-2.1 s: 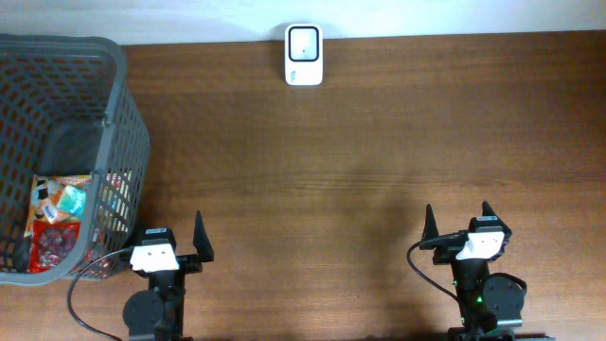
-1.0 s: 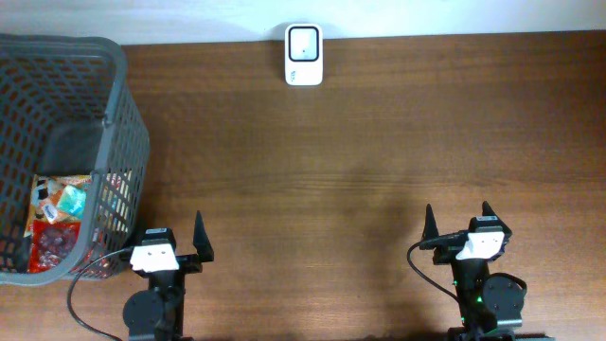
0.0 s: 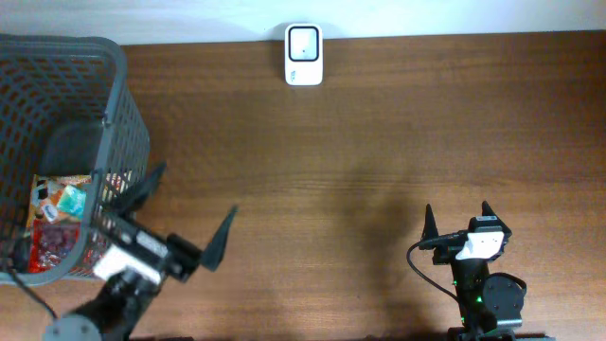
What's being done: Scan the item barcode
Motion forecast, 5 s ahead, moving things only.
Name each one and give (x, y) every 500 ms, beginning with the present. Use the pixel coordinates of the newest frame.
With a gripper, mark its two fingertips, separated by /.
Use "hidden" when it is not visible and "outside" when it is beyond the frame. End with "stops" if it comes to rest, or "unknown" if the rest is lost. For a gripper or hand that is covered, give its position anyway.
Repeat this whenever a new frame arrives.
teal tissue pack: (72, 200) (72, 200) (72, 200) hidden (164, 64) (257, 119) (349, 173) stops
orange tissue pack: (52, 207) hidden (52, 207) hidden hidden hidden (63, 204) (63, 205) (63, 207) (80, 196) (132, 137)
robot's left gripper: (163, 161)/(229, 202) (53, 58)/(114, 38) (23, 184)/(57, 142) (86, 205)/(91, 198) (94, 74)/(94, 74) (333, 145)/(333, 145) (233, 53)/(288, 58) (34, 159)/(70, 121) (68, 196)/(90, 163) (70, 213)/(85, 188) (79, 210)/(79, 209)

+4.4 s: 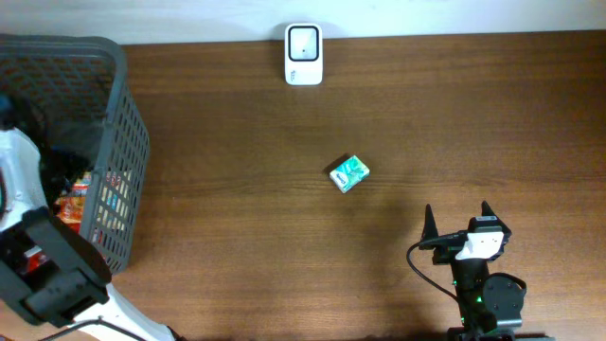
orange tissue pack: (69, 207) (121, 149) (173, 90) (241, 91) (317, 163) (327, 168) stops
red Hacks candy bag: (60, 246) (60, 246) (60, 246) (60, 246) (60, 246) (60, 246) (60, 246) hidden hidden (44, 59) (224, 129)
robot's left gripper: (61, 213)/(82, 180) (76, 214)/(82, 204) (31, 142)/(31, 142) (305, 100)/(305, 100) (331, 165)/(335, 166) (293, 91)/(340, 104) outside/(12, 87) (56, 240)/(81, 205) (70, 249)/(72, 245) outside/(0, 82) (255, 90)/(256, 90)

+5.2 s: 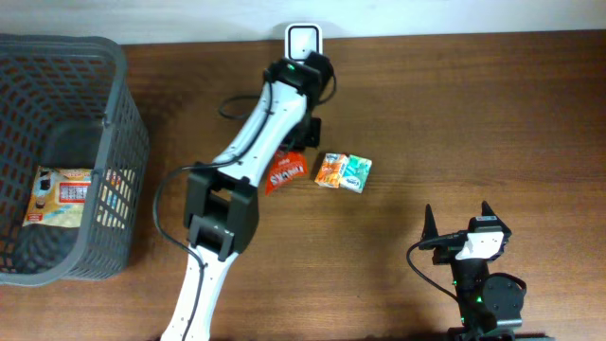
teal tissue pack: (355, 173) (366, 175) (372, 176) stops
orange tissue pack: (331, 170) (343, 174) (348, 175) stops
red Hacks candy bag: (286, 164) (312, 169) (326, 171) stops
yellow snack bag: (68, 198) (68, 198) (68, 198) (70, 198) (72, 195) (152, 110) (224, 105) (272, 159) (278, 167) stops
robot's left gripper: (295, 148)/(296, 148) (318, 151)/(362, 154) outside/(39, 45) (74, 174)/(102, 138) (91, 185)/(95, 181) (12, 78)/(12, 78) (302, 135)/(303, 135) (267, 86)/(314, 99) (164, 55)/(215, 47) stops
robot's right gripper: (430, 206)/(481, 203) (430, 206)/(481, 203) (431, 206)/(481, 203) (431, 206)/(481, 203) (431, 206)/(481, 203) (431, 206)/(481, 203) (431, 206)/(481, 203) (431, 206)/(481, 203) (431, 206)/(481, 203) (408, 235)/(455, 196) (390, 136)/(429, 127)

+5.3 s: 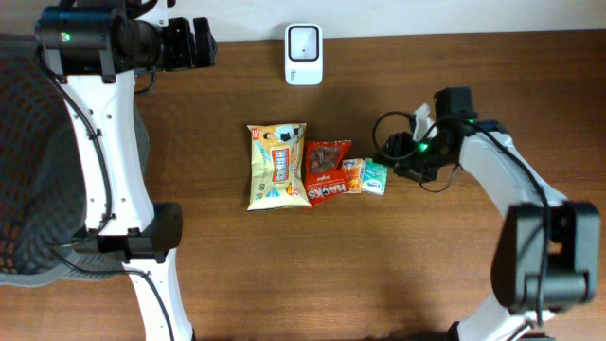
teal tissue pack: (374, 176) (376, 176) (399, 175) (405, 175) (361, 148) (396, 174) (402, 179) (406, 183) (378, 168) stops
robot's right gripper: (376, 160)/(395, 169) (367, 177)/(383, 183) (400, 166)/(415, 170) (402, 171)/(424, 176) (377, 149)/(377, 149) (396, 175)/(396, 175) (393, 160)/(423, 164) (399, 179)/(402, 180) (378, 165)/(386, 169) (372, 164)/(372, 164) (372, 160)/(389, 167)

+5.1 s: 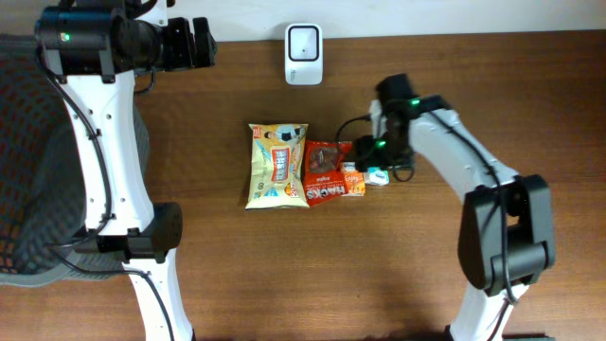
teal tissue pack: (376, 169) (385, 174) (397, 182) (388, 180) (390, 180) hidden hidden hidden hidden (461, 159) (423, 176)
robot's right gripper: (360, 165)/(387, 165) (380, 172)/(399, 171) (380, 185)/(405, 180) (365, 148)/(365, 148) (417, 164)/(435, 177) (400, 179)/(400, 179) (317, 33)/(317, 32) (312, 42)/(312, 42) (519, 126)/(520, 126) (463, 158)/(464, 159) (393, 154)/(416, 163)

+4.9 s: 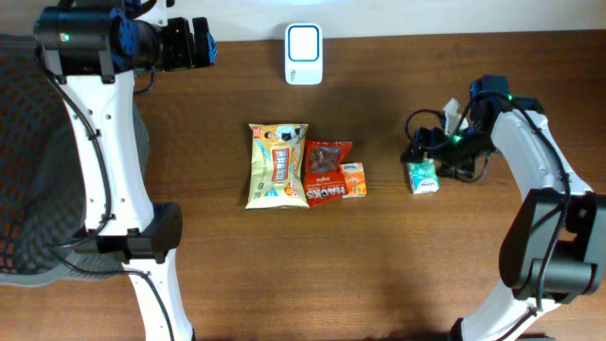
orange tissue pack: (353, 180) (355, 184) (375, 182) (381, 179) (386, 176) (363, 168) (354, 165) (382, 173) (375, 161) (342, 150) (312, 150)
robot's right gripper: (403, 159)/(434, 172) (346, 177)/(363, 179) (375, 170)/(375, 170) (382, 156)/(413, 160) (367, 163)/(382, 167) (379, 170)/(379, 170) (381, 159)/(381, 159) (418, 163)/(438, 172) (390, 169)/(395, 173) (349, 139)/(349, 139) (348, 73)/(348, 73)

